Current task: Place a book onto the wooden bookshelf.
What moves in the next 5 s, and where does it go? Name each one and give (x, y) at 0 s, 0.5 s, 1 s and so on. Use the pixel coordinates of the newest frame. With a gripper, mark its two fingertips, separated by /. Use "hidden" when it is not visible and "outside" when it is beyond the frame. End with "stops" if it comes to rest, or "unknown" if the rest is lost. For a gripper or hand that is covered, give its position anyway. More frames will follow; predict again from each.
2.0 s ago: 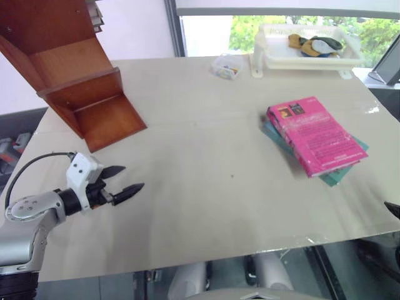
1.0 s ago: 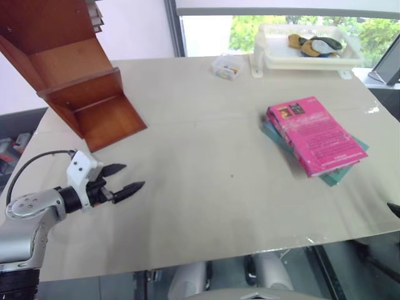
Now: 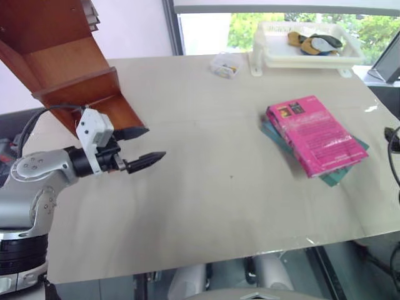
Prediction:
pink book: (316, 136) (310, 134) (294, 129) (267, 126) (259, 125) (252, 123) (233, 127) (221, 132) (221, 132) (221, 132) (211, 136)
teal book: (314, 141) (309, 139) (297, 137) (274, 134) (266, 133) (258, 133) (246, 139) (233, 143) stops
left gripper: (149, 129)/(166, 152) (157, 127)/(172, 155) (156, 121)/(171, 150) (155, 123)/(170, 152) (154, 126)/(168, 154) (152, 133)/(164, 161) (151, 133)/(164, 160) (151, 132)/(164, 159) (153, 132)/(166, 159) (149, 137)/(163, 163) (144, 140)/(159, 166)
right gripper: (386, 127)/(384, 132) (365, 137)/(363, 141) (336, 125)/(334, 129) (314, 130)/(314, 133) (303, 125)/(303, 128) (283, 126)/(283, 129) (271, 142)/(272, 145) (264, 157)/(261, 163) (281, 117)/(281, 120) (266, 91)/(266, 94) (236, 97)/(237, 101)

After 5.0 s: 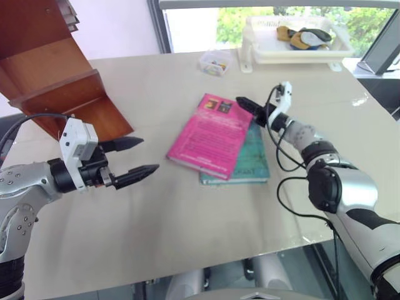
pink book: (211, 136) (202, 141) (203, 141) (204, 141) (205, 140) (211, 137) (218, 136) (225, 136) (230, 135) (232, 132) (231, 129)
teal book: (235, 144) (236, 144) (237, 144) (238, 144) (239, 144) (240, 144) (241, 144) (242, 145) stops
left gripper: (144, 140)/(159, 166) (143, 137)/(159, 163) (147, 132)/(162, 153) (155, 133)/(168, 150) (169, 145)/(181, 160) (178, 149)/(189, 164) (185, 152)/(193, 169) (187, 145)/(193, 158) (191, 132)/(195, 137) (207, 132)/(207, 137) (212, 129)/(211, 134)
right gripper: (236, 97)/(237, 101) (232, 104)/(233, 106) (238, 106)/(232, 115) (238, 112)/(222, 130) (237, 117)/(223, 143) (234, 128)/(221, 153) (247, 132)/(236, 157) (276, 147)/(269, 176) (302, 165)/(298, 195) (312, 170)/(307, 196) (318, 167)/(312, 191)

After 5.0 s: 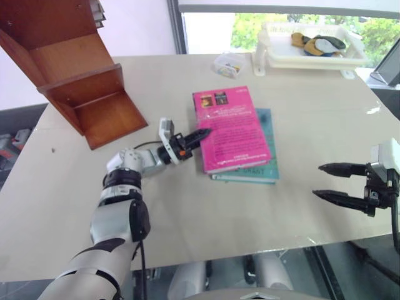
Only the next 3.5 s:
pink book: (231, 129) (223, 67) (186, 28) (114, 22) (76, 62) (80, 66) stops
left gripper: (212, 129)/(211, 134) (207, 74)/(207, 82) (174, 29)/(177, 41) (109, 15)/(112, 28) (68, 50)/(71, 64) (46, 47)/(53, 74) (143, 96)/(158, 126) (179, 129)/(198, 154)
right gripper: (318, 167)/(312, 191) (329, 142)/(323, 163) (330, 114)/(327, 131) (324, 91)/(326, 106) (325, 88)/(329, 104) (328, 87)/(331, 104) (342, 112)/(344, 129) (344, 139)/(345, 155)

